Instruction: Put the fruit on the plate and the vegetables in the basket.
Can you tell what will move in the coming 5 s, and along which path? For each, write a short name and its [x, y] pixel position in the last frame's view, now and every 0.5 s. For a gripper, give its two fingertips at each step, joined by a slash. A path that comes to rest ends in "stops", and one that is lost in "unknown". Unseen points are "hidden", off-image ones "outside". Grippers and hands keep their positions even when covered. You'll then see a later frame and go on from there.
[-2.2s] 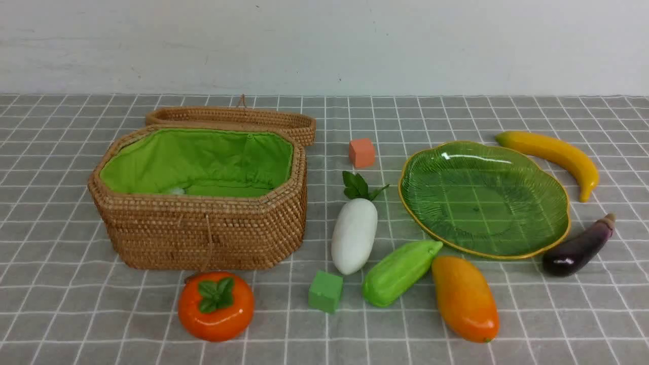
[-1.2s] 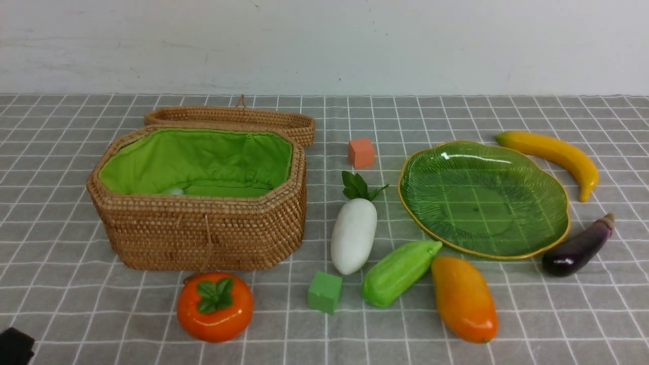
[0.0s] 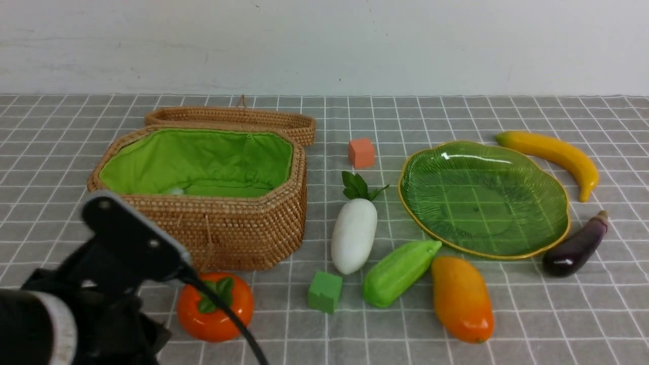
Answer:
orange persimmon: [215, 306] hidden hidden [210, 302] [210, 302] [218, 302] [270, 296] hidden hidden [481, 209] [500, 218]
robot's left gripper: [152, 340]/[152, 340] [221, 283]/[251, 328] [217, 281]/[251, 320] [214, 290]/[244, 330] [214, 289]/[240, 324] [219, 289]/[247, 321] [234, 298]/[270, 330] [426, 179]/[465, 207] [465, 177]/[496, 200] [447, 156]/[494, 182] [373, 207]/[398, 222]

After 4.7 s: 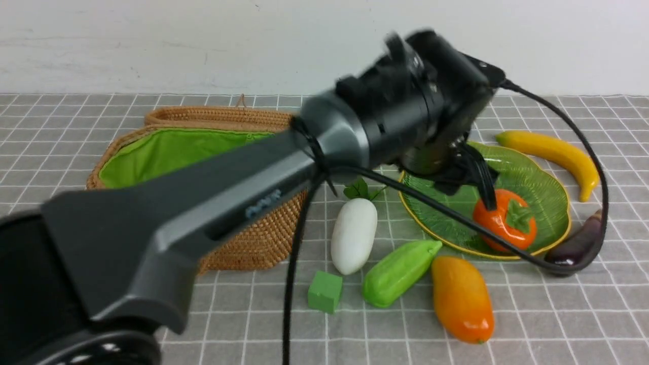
orange persimmon: [504, 220] [497, 217] [484, 215] [487, 217] stops
white radish with leaves: [355, 229] [355, 229] [362, 216] [358, 159] [285, 176] [213, 193] [203, 198] stops
green gourd: [401, 273] [401, 273] [401, 273] [401, 273] [401, 273] [401, 273] [389, 246] [369, 202] [324, 166] [216, 166] [246, 180]
robot's left gripper: [406, 163]/[441, 181] [352, 202]/[388, 224] [346, 224]/[377, 243] [321, 104]/[358, 135] [183, 142]/[193, 179] [262, 168]/[289, 186] [390, 249]/[419, 282] [386, 268]/[408, 294] [271, 121]/[288, 159] [190, 132]/[211, 177] [169, 76]/[169, 76]
robot's right gripper: outside outside outside outside outside outside outside outside outside outside [589, 273]/[606, 269]

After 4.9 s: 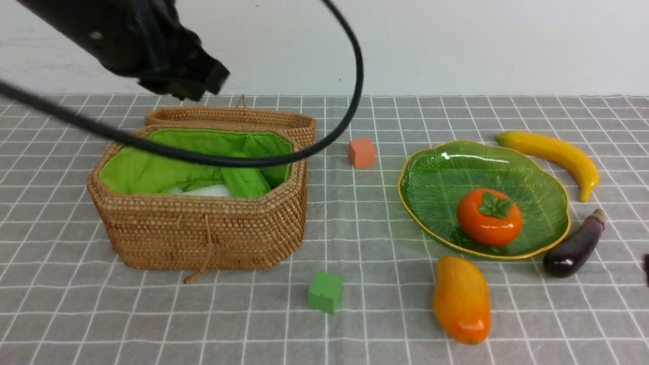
orange mango: [462, 299] [462, 299] [467, 304] [461, 250] [448, 174] [450, 188] stops
purple eggplant: [576, 246] [576, 246] [576, 246] [576, 246] [576, 246] [576, 247] [576, 247] [576, 247] [617, 248] [440, 174] [229, 139]
robot's left gripper: [186, 86]/[201, 94] [21, 247]/[21, 247] [21, 317]/[21, 317] [29, 299]/[29, 299] [37, 314]/[37, 314] [38, 316]/[38, 316] [38, 316]/[38, 316] [38, 316]/[38, 316] [41, 326]/[41, 326] [78, 325]/[78, 325] [41, 280]/[41, 280]
robot's right gripper: outside [466, 297]/[506, 296] [431, 294]/[481, 300] [430, 244]/[477, 247] [410, 179]/[453, 179] [519, 162]/[558, 163] [587, 214]/[622, 235] [574, 230]/[608, 251] [584, 258]/[609, 268] [414, 93]/[435, 90] [172, 117]/[188, 97]

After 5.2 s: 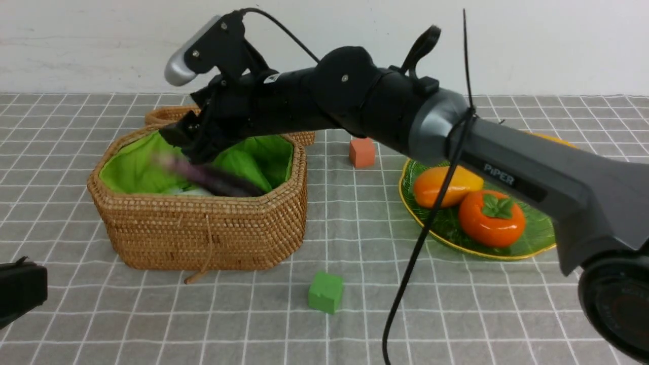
yellow banana: [557, 156] [557, 156] [557, 156] [552, 154] [565, 138] [538, 153] [505, 186] stops
robot's left gripper: [41, 280]/[41, 280] [92, 309]/[92, 309] [102, 303]/[103, 304] [102, 301]/[103, 303] [102, 301]/[103, 303] [101, 299]/[103, 303] [84, 277]/[87, 282] [26, 339]/[31, 344] outside outside outside
robot's right gripper: [169, 133]/[196, 102] [474, 56]/[494, 46] [585, 161]/[623, 161] [559, 182]/[587, 183] [579, 169]/[599, 171] [553, 187]/[576, 194] [527, 190]/[572, 202] outside outside outside outside

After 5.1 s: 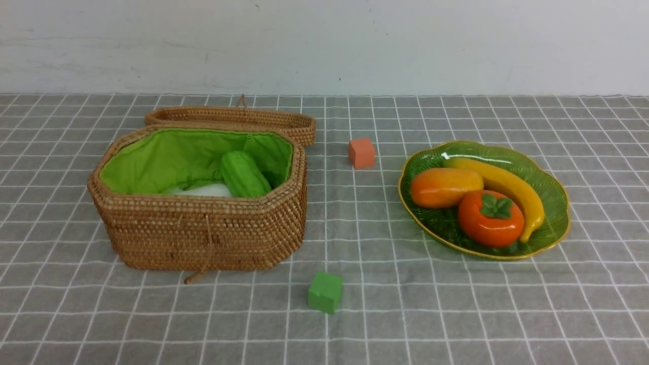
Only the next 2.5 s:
robot's left gripper: outside outside [17, 323]/[20, 324] outside stops

